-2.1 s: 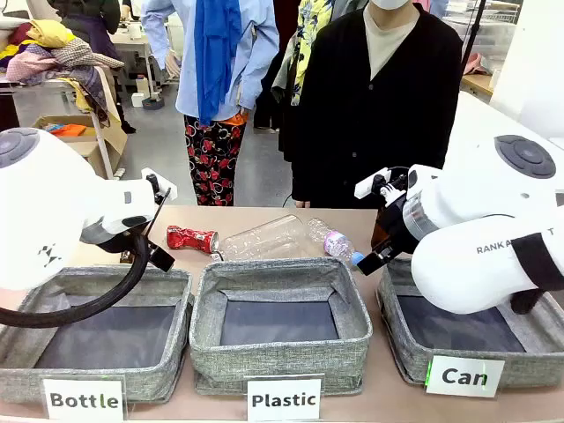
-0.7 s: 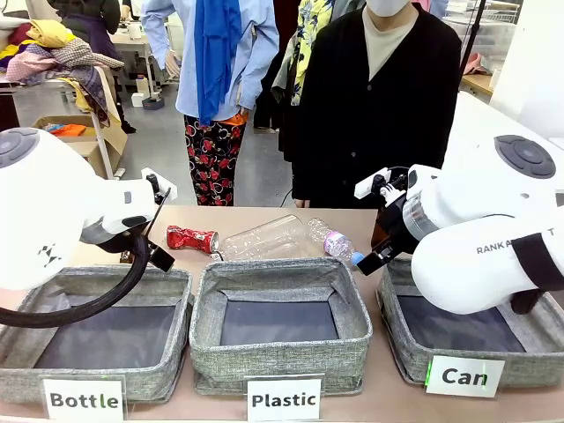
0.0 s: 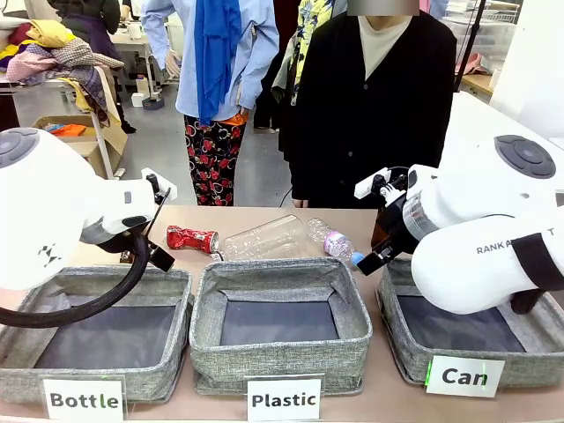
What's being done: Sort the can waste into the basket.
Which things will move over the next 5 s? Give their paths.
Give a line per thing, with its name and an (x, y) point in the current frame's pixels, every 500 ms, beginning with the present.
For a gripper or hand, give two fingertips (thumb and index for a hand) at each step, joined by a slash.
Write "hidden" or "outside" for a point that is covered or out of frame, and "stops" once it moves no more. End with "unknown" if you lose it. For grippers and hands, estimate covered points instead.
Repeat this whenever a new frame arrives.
brown glass bottle: (131, 234) (131, 234) (131, 234) (131, 234) (131, 234) (131, 234) (131, 234) (128, 224) (124, 229) (127, 278) (152, 323)
hand on the left: (306, 207)/(299, 212) (300, 206)/(293, 211) (295, 206)/(288, 212) (293, 206)/(285, 211) (246, 198)/(237, 203) (200, 190)/(188, 196) (156, 206)/(136, 210) (145, 224)/(116, 220) (144, 225)/(112, 220) (149, 264)/(111, 265) (173, 308)/(136, 317)
robot's left gripper: (169, 268)/(138, 247) (222, 273)/(192, 258) (129, 186)/(120, 197) outside outside outside outside outside outside outside outside
robot's right gripper: (390, 246)/(361, 267) (369, 234)/(340, 245) (444, 210)/(429, 195) outside/(557, 188) outside outside outside (550, 186)/(519, 198) (545, 187)/(515, 200) (515, 212)/(497, 227) (506, 217)/(490, 233)

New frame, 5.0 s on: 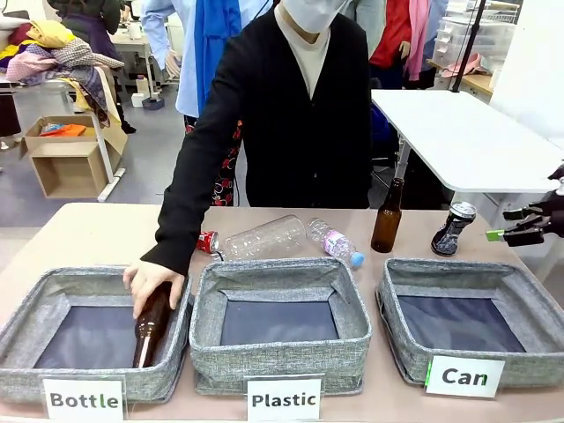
brown glass bottle: (388, 219) (388, 219) (388, 219) (388, 219) (388, 219) (388, 219) (388, 219) (388, 219) (388, 219) (388, 219) (369, 196)
crushed black can: (453, 229) (453, 229) (453, 229) (453, 229) (452, 228) (451, 227) (457, 223) (482, 215) (521, 210) (512, 241) (499, 258)
hand on the left: (173, 308)/(136, 317) (220, 265)/(196, 273) (267, 223)/(256, 228) (281, 207)/(274, 211) (271, 208)/(265, 213) (262, 209)/(255, 214) outside outside outside (285, 205)/(275, 211) (301, 197)/(293, 203)
hand on the right: outside outside outside outside outside outside outside (371, 203)/(383, 208) (383, 195)/(400, 206) (373, 214)/(396, 224) (362, 189)/(375, 202)
robot's right gripper: (506, 217)/(490, 233) (495, 217)/(480, 233) (481, 216)/(467, 232) (471, 216)/(457, 232) (460, 214)/(447, 228) (446, 216)/(439, 224) (439, 220)/(438, 222) (446, 207)/(446, 208) (495, 213)/(495, 213) (484, 252)/(484, 252) (487, 261)/(488, 271)

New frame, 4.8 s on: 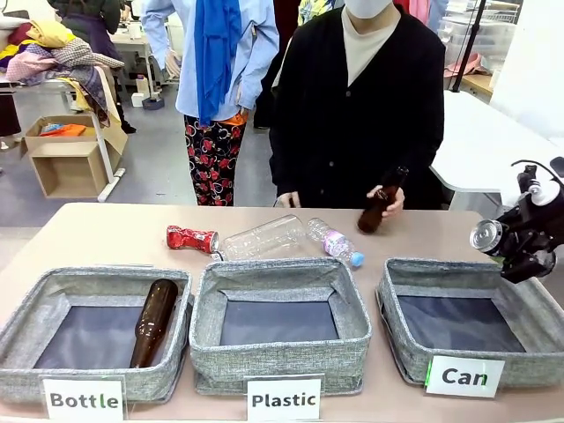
brown glass bottle: (382, 203) (351, 185) (321, 167) (197, 207) (123, 287) (120, 304) (117, 320) (109, 323) stops
crushed black can: (513, 249) (478, 273) (442, 297) stops
hand on the left: (298, 207)/(287, 209) (307, 182)/(302, 195) (316, 158)/(317, 182) (217, 184)/(193, 199) (146, 251)/(127, 249) (200, 208)/(191, 211) (253, 165)/(254, 172) (292, 182)/(290, 189) (297, 188)/(295, 199) (301, 192)/(298, 203) (313, 189)/(311, 200)
hand on the right: (368, 196)/(387, 209) (352, 179)/(356, 193) (336, 162)/(326, 176) (332, 176)/(330, 189) (337, 179)/(337, 193) outside outside outside outside outside outside
robot's right gripper: (486, 245)/(489, 271) (490, 252)/(499, 286) (494, 258)/(507, 295) (489, 260)/(493, 279) (486, 225)/(488, 209) (483, 218)/(492, 193) stops

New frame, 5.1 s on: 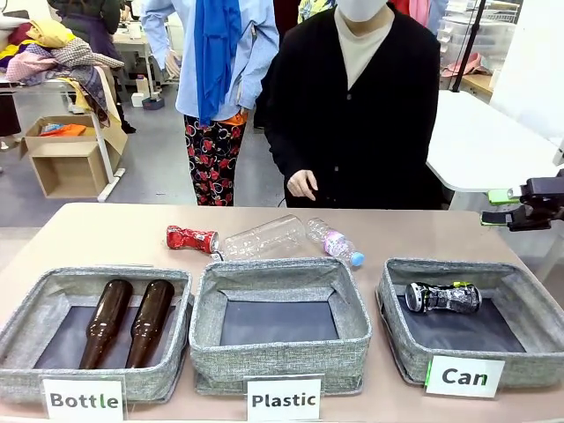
large clear plastic bottle: (262, 241) (261, 241) (260, 241) (262, 222) (267, 256) (292, 317) (280, 316) stops
hand on the left: (316, 189)/(314, 199) (308, 207)/(286, 210) (300, 226)/(258, 222) (286, 193)/(252, 203) (274, 205)/(250, 227) (305, 225)/(292, 251) (314, 178)/(309, 186) (270, 207)/(264, 211) outside outside outside
robot's left gripper: outside (44, 267)/outside (151, 240)/(115, 219) (138, 213)/(104, 199) (57, 194)/(26, 187) (162, 232)/(130, 220) (115, 201)/(83, 195) (124, 215)/(92, 204) (173, 231)/(144, 214) (176, 230)/(147, 212) (182, 239)/(176, 213)

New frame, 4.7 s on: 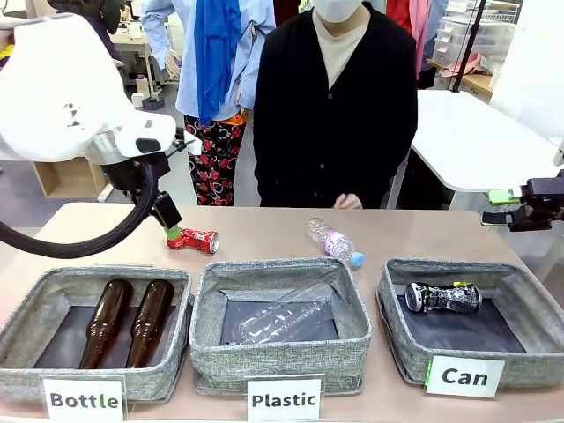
crushed red can: (192, 239) (192, 239) (192, 239) (192, 239) (192, 239) (191, 239) (185, 223) (135, 221) (102, 240) (163, 264) (335, 284)
small plastic bottle with blue cap: (334, 241) (328, 229) (321, 216) (314, 215) (307, 263) (312, 304) (313, 328) stops
hand on the right: (336, 206)/(343, 208) (330, 202)/(333, 210) (324, 199)/(323, 212) (315, 202)/(314, 225) (308, 243)/(322, 272) (331, 218)/(337, 233) (348, 196)/(345, 202) outside outside outside outside
robot's left gripper: (175, 235)/(151, 215) (184, 238)/(191, 210) (186, 232)/(197, 206) (185, 244)/(193, 221) (184, 250)/(189, 237) (185, 251)/(189, 240) (183, 235)/(185, 227) (133, 232)/(136, 223) (91, 264)/(97, 252) (130, 273)/(136, 262) (324, 311)/(323, 298)
robot's right gripper: (483, 220)/(490, 196) (483, 220)/(489, 197) (483, 220)/(489, 197) (483, 220)/(489, 197) (483, 220)/(489, 197) (483, 220)/(489, 197) (483, 220)/(489, 197) (483, 220)/(490, 197) (483, 220)/(490, 197) (486, 220)/(492, 198) outside

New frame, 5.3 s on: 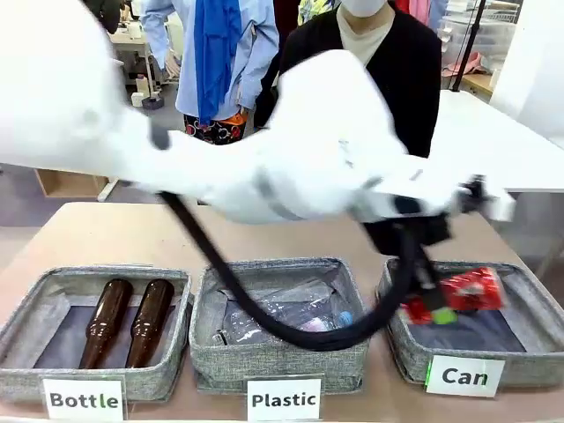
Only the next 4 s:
crushed red can: (452, 296) (497, 292) (494, 301) (476, 337) stops
robot's left gripper: (444, 318)/(437, 304) (493, 305)/(489, 290) (496, 312)/(489, 289) (494, 316)/(484, 280) (483, 311)/(471, 268) (436, 247)/(409, 213) (297, 167)/(271, 164) (170, 176)/(153, 198) (90, 178)/(86, 218)
robot's right gripper: outside outside outside outside outside outside (500, 233)/(514, 213) (438, 250)/(456, 219) (425, 237)/(440, 204)

